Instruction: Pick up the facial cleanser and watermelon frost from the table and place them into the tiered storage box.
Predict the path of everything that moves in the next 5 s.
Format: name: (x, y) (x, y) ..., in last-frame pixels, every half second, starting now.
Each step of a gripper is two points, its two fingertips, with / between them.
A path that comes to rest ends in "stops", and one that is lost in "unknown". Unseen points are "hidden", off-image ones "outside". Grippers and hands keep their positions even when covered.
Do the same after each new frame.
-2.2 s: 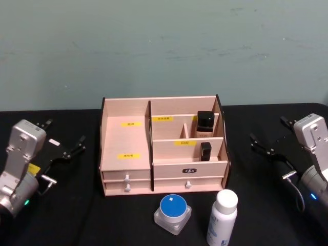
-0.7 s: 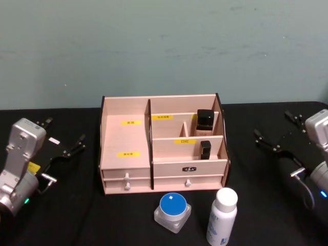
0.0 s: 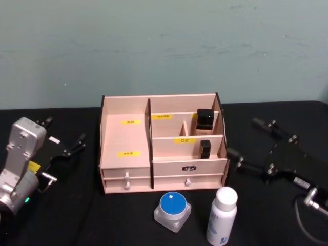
white facial cleanser bottle: (222, 218) (222, 218) (222, 218) (222, 218) (222, 218) (222, 218) (222, 218) (220, 214) (215, 209) (203, 165) (190, 120)
robot's right gripper: (234, 147)/(260, 119) (214, 187)/(235, 156) (219, 204)/(241, 173) (219, 209)/(241, 179) (214, 219)/(234, 192) (207, 220)/(226, 193) (206, 218)/(224, 193) (209, 213)/(221, 197) (202, 209)/(214, 192) (186, 156)/(199, 138) (174, 108)/(189, 92)

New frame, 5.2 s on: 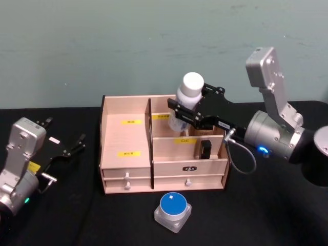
white facial cleanser bottle: (186, 103) (179, 105) (172, 107) (171, 109) (170, 116) (169, 121) stops
robot's right gripper: (173, 100)/(187, 85) (165, 98)/(178, 85) (158, 103)/(171, 90) (158, 104)/(170, 91) (156, 110)/(168, 98) (155, 114)/(169, 99) (156, 113)/(176, 93) (160, 97)/(180, 73) (158, 119)/(179, 88) (177, 184)/(195, 153) (176, 207)/(193, 177)

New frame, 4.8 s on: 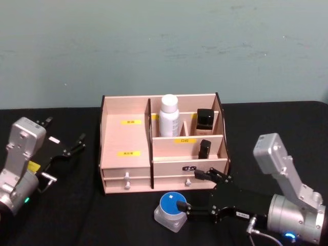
clear jar with blue lid: (173, 214) (173, 214) (173, 214) (173, 214) (173, 214) (173, 214) (172, 215) (172, 212) (158, 202) (143, 182) (132, 159)
robot's right gripper: (181, 201)/(199, 171) (165, 211)/(181, 182) (162, 211)/(178, 182) (165, 211)/(181, 184) (162, 212)/(178, 186) (160, 215)/(175, 188) (161, 213)/(174, 190) (161, 211)/(173, 191) (153, 204)/(164, 184) (122, 176)/(135, 155) (109, 149)/(124, 129)

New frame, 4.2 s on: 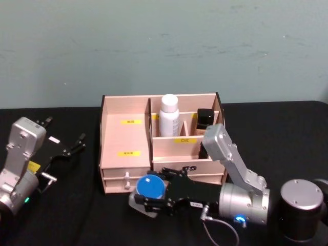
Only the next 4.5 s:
clear jar with blue lid: (149, 196) (139, 173) (128, 150) (124, 142) (124, 145) stops
robot's right gripper: (141, 197)/(153, 176) (114, 164)/(127, 143) (110, 142)/(125, 123) (112, 139)/(126, 121) (111, 141)/(125, 124) (110, 141)/(129, 117) (112, 121)/(132, 95) (173, 88)/(203, 67) (220, 89)/(253, 74) (220, 103)/(251, 89)

